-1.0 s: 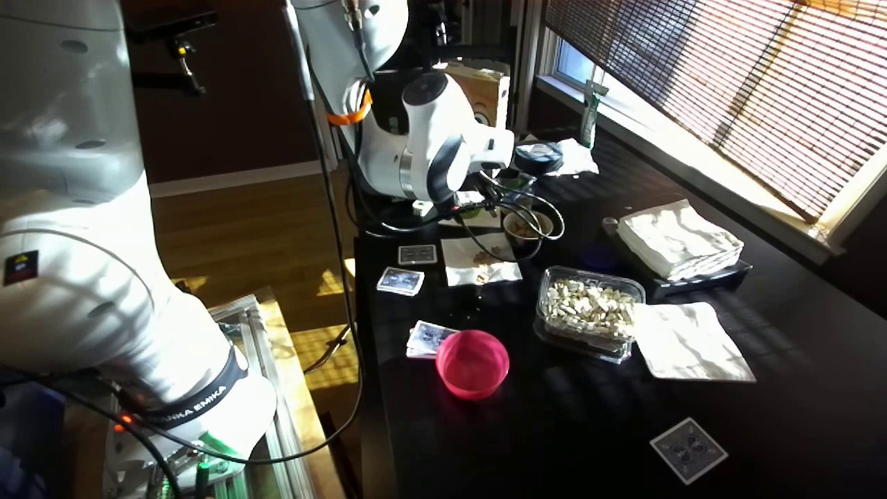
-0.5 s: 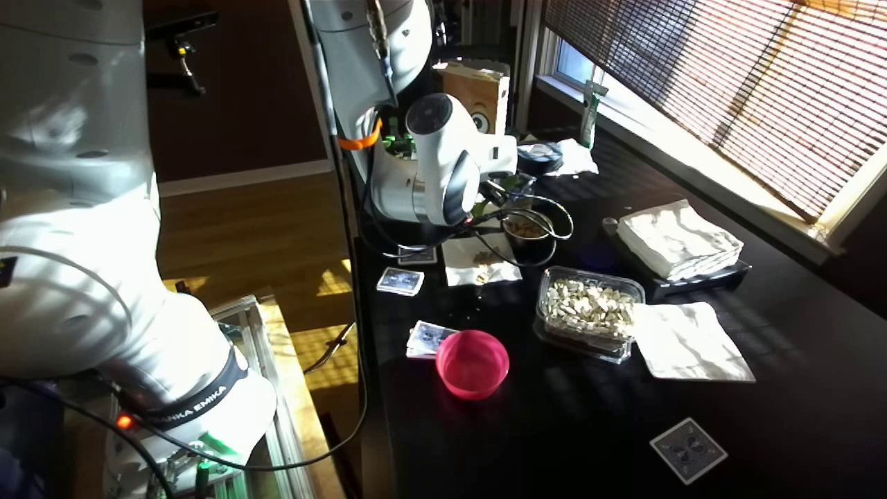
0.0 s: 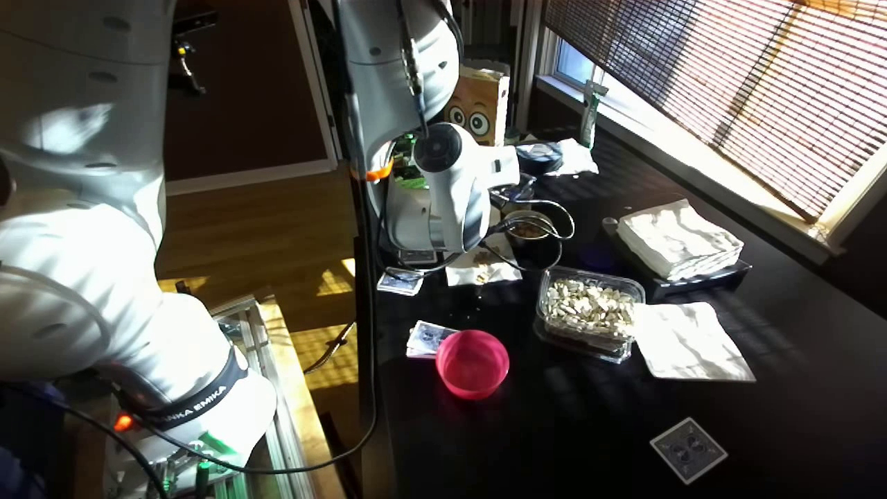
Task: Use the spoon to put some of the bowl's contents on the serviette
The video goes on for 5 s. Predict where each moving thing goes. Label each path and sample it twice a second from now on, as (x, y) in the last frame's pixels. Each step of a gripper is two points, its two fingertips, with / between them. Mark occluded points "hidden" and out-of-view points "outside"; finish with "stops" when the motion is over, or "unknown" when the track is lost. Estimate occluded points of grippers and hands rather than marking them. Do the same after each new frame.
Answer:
green plastic spoon: hidden hidden hidden hidden hidden hidden hidden (493, 243) (491, 256) (493, 268) (494, 282)
gripper: (489, 197)/(483, 193) (487, 190)/(481, 186) (485, 181)/(479, 177) (487, 181)/(481, 177) (501, 182)/(495, 179) (489, 212)/(484, 208) (482, 226)/(478, 222) (501, 250)/(499, 245) (495, 260)/(493, 255) (498, 272)/(496, 267) (500, 286)/(498, 281)

